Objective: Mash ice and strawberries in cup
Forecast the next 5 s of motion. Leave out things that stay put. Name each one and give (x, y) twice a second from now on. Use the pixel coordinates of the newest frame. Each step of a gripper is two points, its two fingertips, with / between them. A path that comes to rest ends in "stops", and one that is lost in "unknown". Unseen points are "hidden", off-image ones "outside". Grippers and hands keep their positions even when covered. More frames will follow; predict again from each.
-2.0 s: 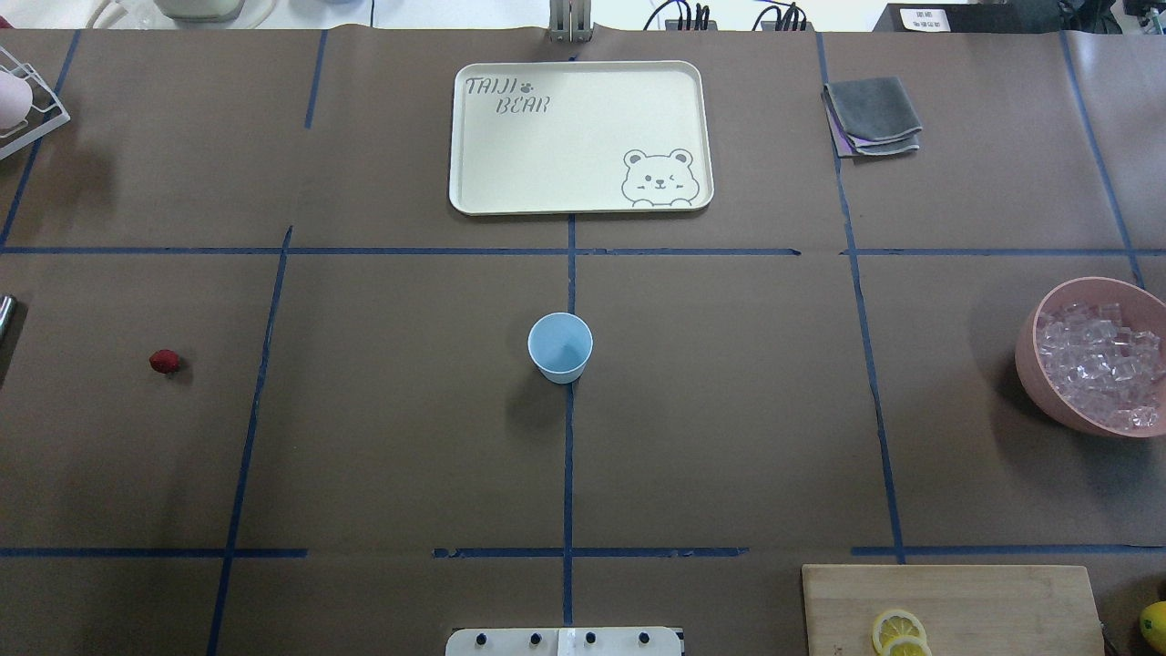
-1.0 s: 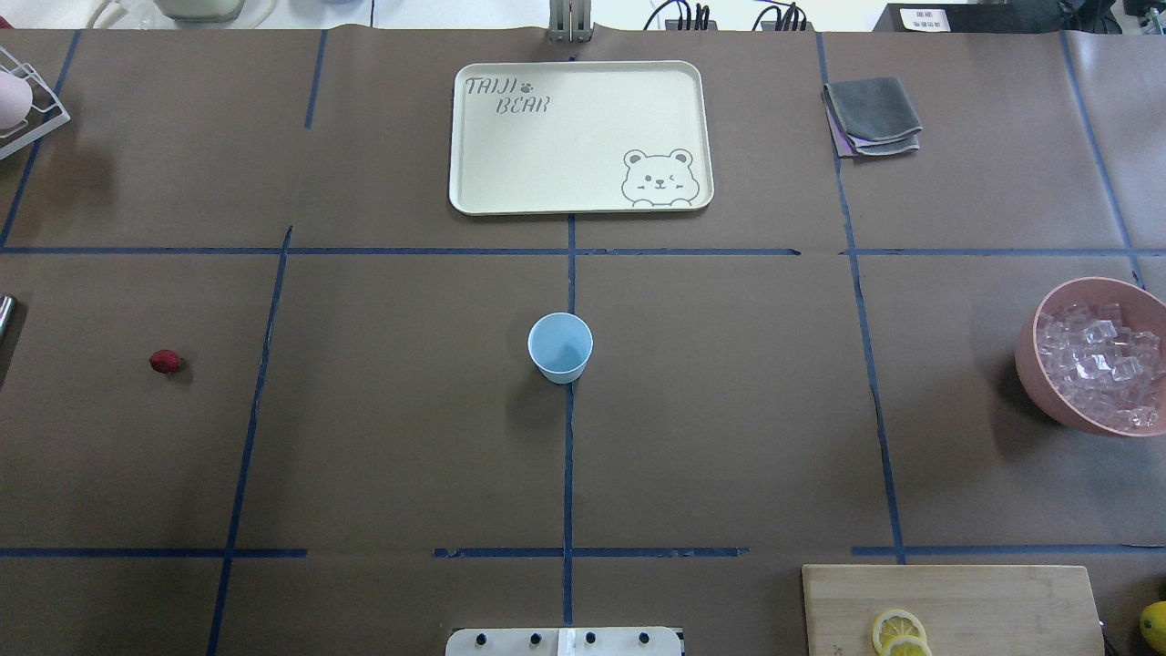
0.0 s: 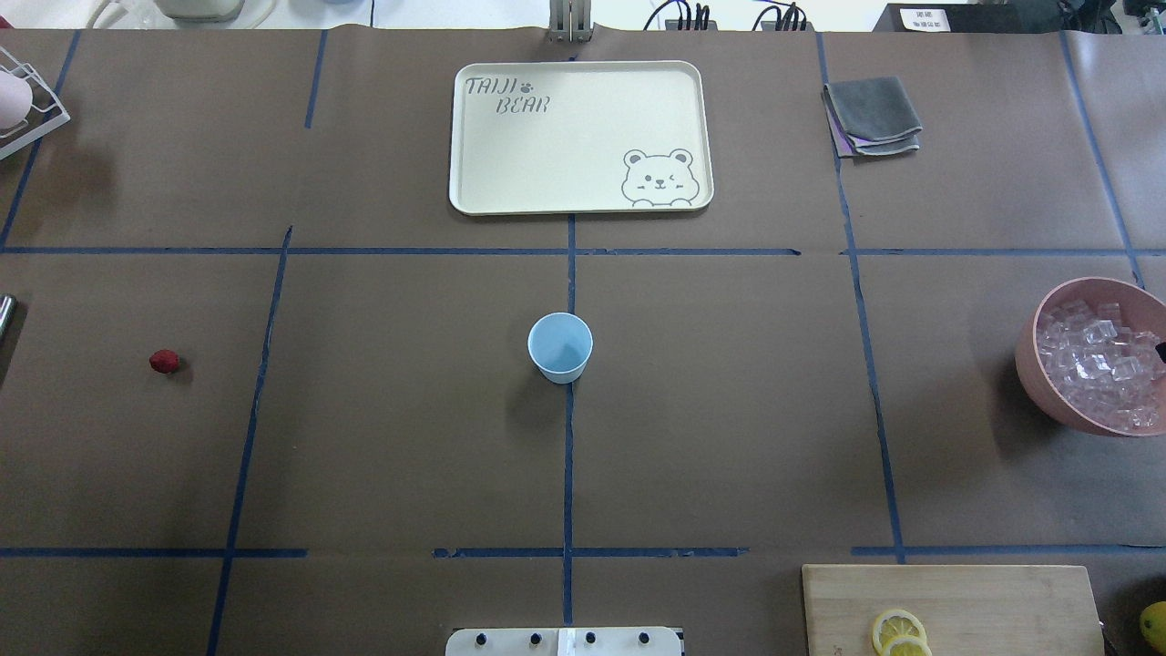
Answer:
clear ice cube: (1090, 337) (1090, 337) (1090, 337) (1090, 337) (1090, 337) (1090, 337) (1088, 336) (1008, 305) (833, 289) (647, 319) (562, 333)
robot's right gripper: (1157, 355)/outside (1107, 336)/outside (1077, 328)/(1146, 325) (1071, 331)/(1136, 328) (1072, 332)/(1128, 330) (1076, 334)/(1118, 333) (1084, 334)/(1104, 333) (1060, 303)/(1076, 302) (860, 276)/(877, 280) (632, 313)/(648, 320) (562, 326)/(579, 332)

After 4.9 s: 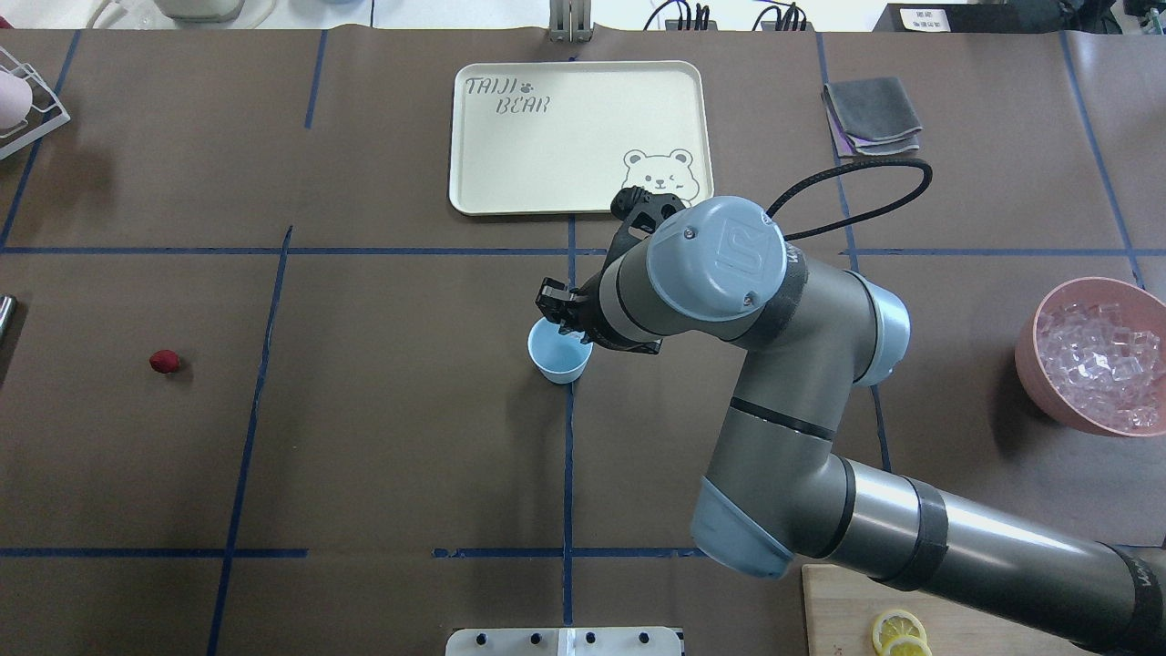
clear ice cube: (563, 330) (557, 345) (552, 355) stops
robot's right gripper: (567, 325)/(584, 332) (556, 329)/(575, 337) (541, 318)/(595, 341) (695, 313)/(750, 337) (926, 311)/(983, 328) (1045, 340)/(1106, 363) (1096, 357)/(1158, 385) (1089, 342)/(1152, 374) (1073, 326)/(1145, 365) (1071, 328)/(1141, 368) (1063, 335)/(1132, 376)

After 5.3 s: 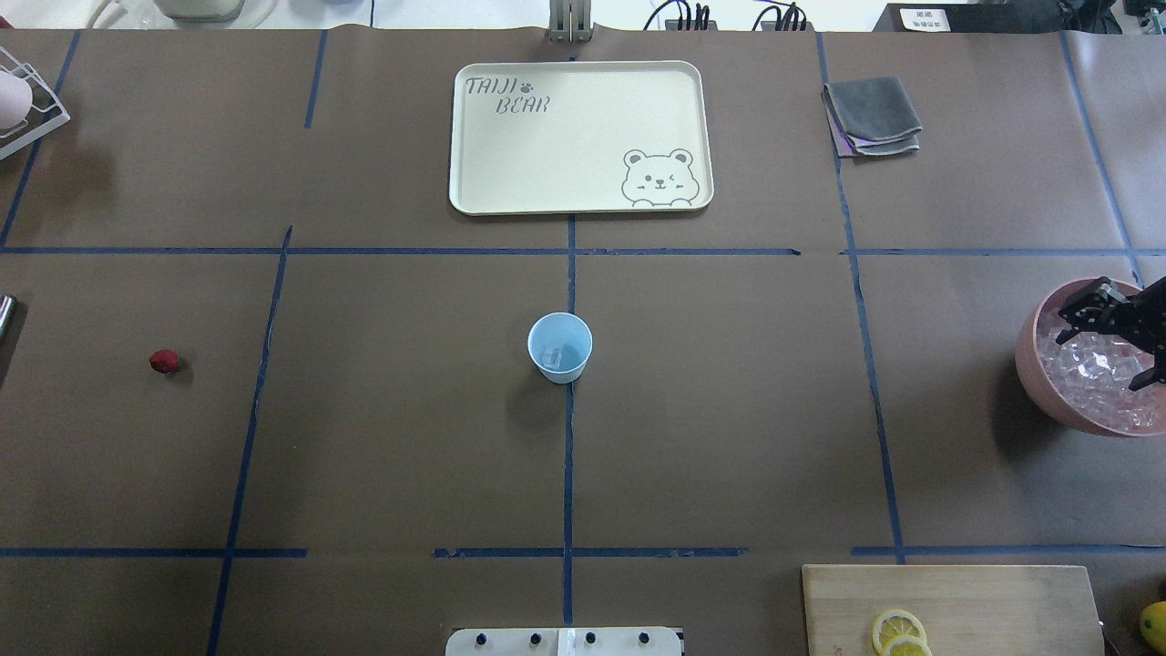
clear ice cube: (1091, 366) (1091, 366) (1091, 366) (1091, 366) (1089, 364) (1082, 356) (1028, 324) (825, 311) (655, 320) (613, 330) (593, 341)
robot's right gripper: (1062, 339)/(1130, 381) (1064, 341)/(1130, 385) (1063, 340)/(1127, 386) (1058, 343)/(1121, 388) (1065, 349)/(1112, 383) (1075, 360)/(1091, 372) (1048, 334)/(1064, 346) (873, 293)/(887, 306) (623, 316)/(637, 329) (560, 323)/(573, 336) (552, 329)/(565, 341)

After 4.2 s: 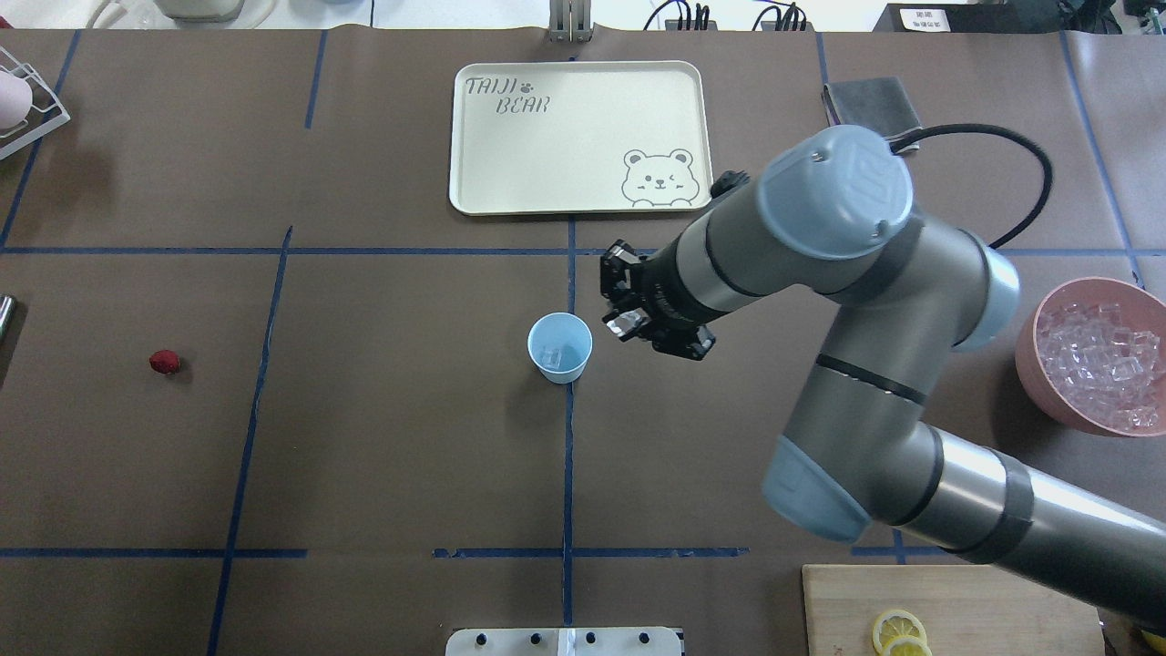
clear ice cube: (625, 323) (605, 334) (586, 345) (568, 355) stops
robot's right gripper: (575, 319)/(589, 332) (557, 327)/(571, 339) (548, 325)/(569, 344) (568, 294)/(623, 346) (801, 294)/(868, 333) (1011, 340)/(1087, 344) (1094, 366)/outside (1099, 367)/outside (1101, 371)/outside (1100, 374)/outside (1109, 374)/(1148, 366)

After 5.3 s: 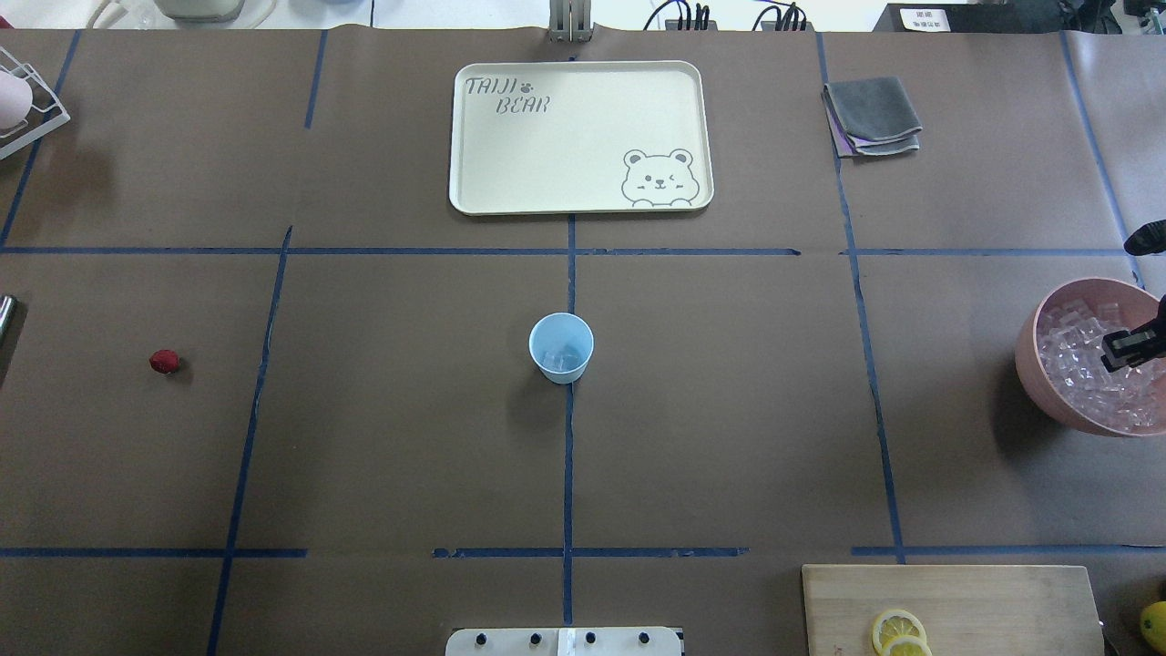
clear ice cube: (1115, 364) (1071, 328) (954, 299) (624, 349) (582, 343) (565, 343) (558, 344) stops
robot's left gripper: outside outside outside outside outside outside outside outside outside outside/(38, 341) (62, 338)/(122, 344)
robot's right gripper: (1115, 370)/(1132, 366) (1061, 322)/(1078, 320) (871, 297)/(888, 301) (638, 342)/(655, 348) (572, 341)/(588, 349) (560, 332)/(576, 339) (547, 333)/(586, 350) (549, 322)/(616, 353) (723, 269)/(790, 308) (934, 264)/(1004, 295) (1012, 277)/(1081, 303)

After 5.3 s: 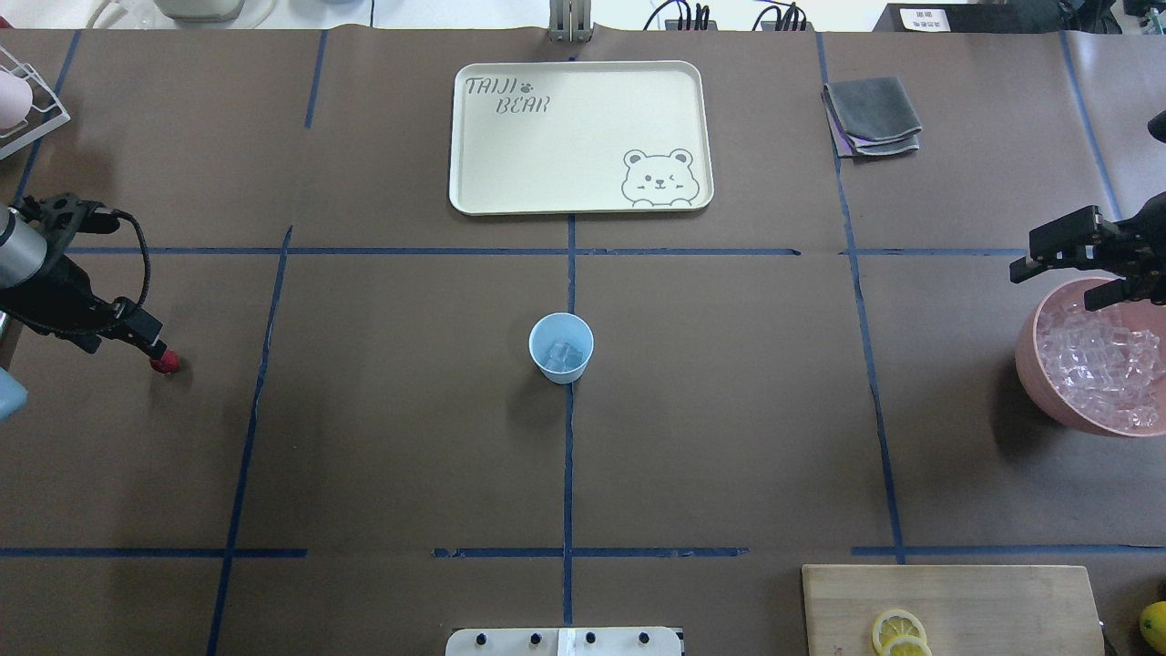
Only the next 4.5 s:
red strawberry: (166, 361) (166, 361) (166, 361) (175, 356) (264, 328) (389, 334) (513, 340) (559, 345) stops
robot's left gripper: (103, 352)/(162, 358) (129, 350)/(187, 358) (148, 354)/(195, 361) (172, 356)/(192, 359) (277, 312)/(296, 310) (443, 318)/(465, 312) (540, 340)/(563, 335) (550, 337)/(573, 332) (540, 331)/(574, 322) (461, 312)/(502, 302)

